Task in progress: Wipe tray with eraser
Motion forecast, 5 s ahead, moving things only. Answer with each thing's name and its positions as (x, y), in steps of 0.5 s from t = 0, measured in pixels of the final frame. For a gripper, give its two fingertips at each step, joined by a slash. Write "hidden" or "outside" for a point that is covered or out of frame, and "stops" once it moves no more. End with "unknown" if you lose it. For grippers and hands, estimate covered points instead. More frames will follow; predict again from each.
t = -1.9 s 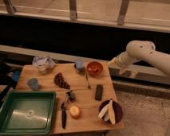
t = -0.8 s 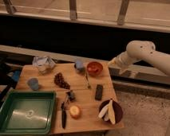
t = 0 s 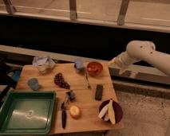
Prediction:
black eraser: (99, 92) (99, 92) (99, 92) (99, 92) (99, 92) (99, 92) (99, 92) (99, 93) (96, 88) (86, 88) (82, 89)
robot's right gripper: (108, 66)/(121, 73) (108, 66)/(120, 73) (100, 73)/(113, 78) (96, 76)/(109, 81) (96, 80)/(109, 85) (95, 85)/(108, 90) (94, 88)/(107, 93) (97, 90)/(101, 92) (97, 86)/(98, 87) (86, 85)/(87, 85) (82, 86)/(83, 86)

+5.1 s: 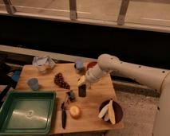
black eraser: (82, 89) (70, 93) (51, 97) (42, 100) (40, 102) (37, 105) (36, 109) (35, 111) (36, 111) (30, 110) (27, 112)
robot's right gripper: (83, 86)/(83, 86) (71, 89)/(72, 89) (50, 93)/(51, 93) (40, 96)/(41, 96) (37, 98)/(38, 98) (33, 103)/(34, 102) (32, 109)/(33, 108) (32, 108)/(33, 108) (34, 109)/(35, 108) (27, 106)/(28, 105) (21, 110)/(22, 109)

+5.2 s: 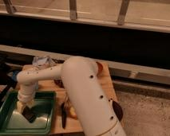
black eraser: (28, 114) (40, 115) (40, 111) (37, 114) (38, 120) (41, 116) (31, 110) (29, 109) (34, 113) (33, 107) (26, 107)
robot's right gripper: (24, 111)/(25, 111) (38, 114)/(39, 114) (40, 109)/(41, 108) (31, 108)/(32, 108) (35, 118)/(36, 118) (40, 113)/(41, 112) (29, 104)/(30, 103) (18, 112)/(19, 111) (27, 117)/(29, 117) (33, 103)/(34, 103) (23, 103)/(24, 102)

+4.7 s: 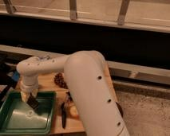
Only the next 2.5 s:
black eraser: (32, 102) (23, 110) (31, 120) (33, 111) (30, 106) (25, 109)
robot's right gripper: (30, 100)/(31, 100) (19, 108)/(20, 107) (26, 118)/(27, 117) (36, 108)/(37, 107) (26, 103)/(27, 102) (22, 111)/(23, 110)

